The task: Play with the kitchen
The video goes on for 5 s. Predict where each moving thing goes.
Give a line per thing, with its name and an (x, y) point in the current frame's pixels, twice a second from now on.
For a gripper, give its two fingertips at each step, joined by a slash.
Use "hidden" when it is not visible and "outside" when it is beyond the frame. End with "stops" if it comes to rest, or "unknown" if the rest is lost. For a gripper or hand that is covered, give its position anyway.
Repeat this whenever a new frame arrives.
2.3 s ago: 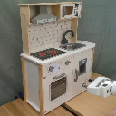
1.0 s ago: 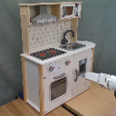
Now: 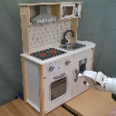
gripper: (80, 75)/(83, 81) (78, 76)/(82, 83) (77, 76)/(80, 84) (76, 76)/(79, 85) (74, 74)/(76, 84) (71, 73)/(72, 82) (69, 74)/(70, 84) (69, 77)/(70, 86) (67, 73)/(69, 82) (65, 72)/(67, 80) (62, 70)/(64, 79)

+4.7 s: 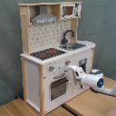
white toy oven door with window and grey handle: (58, 89) (58, 89) (59, 89) (59, 90) (60, 91) (61, 91) (62, 92) (63, 93) (63, 94) (64, 94) (64, 94)
gripper: (65, 71)/(66, 79) (62, 71)/(64, 79) (63, 75)/(63, 75) (64, 75)/(64, 75) (65, 76)/(65, 76) (66, 77)/(66, 77) (67, 78)/(67, 78) (68, 79)/(68, 79) (69, 80)/(69, 80) (69, 81)/(69, 81) (70, 81)/(70, 81)

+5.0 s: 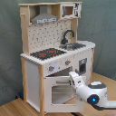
gripper: (70, 81)/(70, 81) (70, 77)/(72, 86) (73, 76)/(75, 86) (73, 73)/(75, 82) (74, 64)/(76, 74) (75, 57)/(77, 67) (76, 52)/(79, 61) (77, 47)/(81, 56) (78, 43)/(83, 52) (80, 42)/(86, 51) (83, 43)/(91, 51)

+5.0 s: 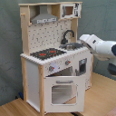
gripper: (83, 43)/(91, 51) (86, 44)/(95, 51) (89, 45)/(99, 51) (90, 47)/(100, 52) (88, 51)/(99, 55) (86, 55)/(97, 58) (84, 59)/(95, 61) (81, 62)/(91, 63) (78, 64)/(88, 65) (75, 67)/(85, 68) (73, 71)/(83, 72)

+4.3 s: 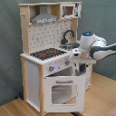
gripper: (76, 66)/(86, 67) (73, 70)/(83, 70) (72, 73)/(82, 73) (75, 74)/(80, 74) (77, 75)/(77, 75) (76, 77)/(76, 77) (75, 79)/(75, 79) (74, 80)/(74, 80) (74, 82)/(74, 82) (72, 83)/(72, 83) (71, 86)/(71, 86)

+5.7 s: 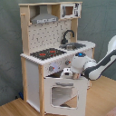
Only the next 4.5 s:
white toy oven door with window and grey handle: (65, 97) (65, 99) stops
gripper: (71, 88)/(71, 88) (70, 89)/(70, 89) (71, 89)/(71, 89) (66, 87)/(76, 91) (66, 85)/(76, 89) (67, 82)/(77, 86) (67, 79)/(77, 84) (68, 76)/(78, 81) (68, 73)/(78, 78) (69, 69)/(78, 74)

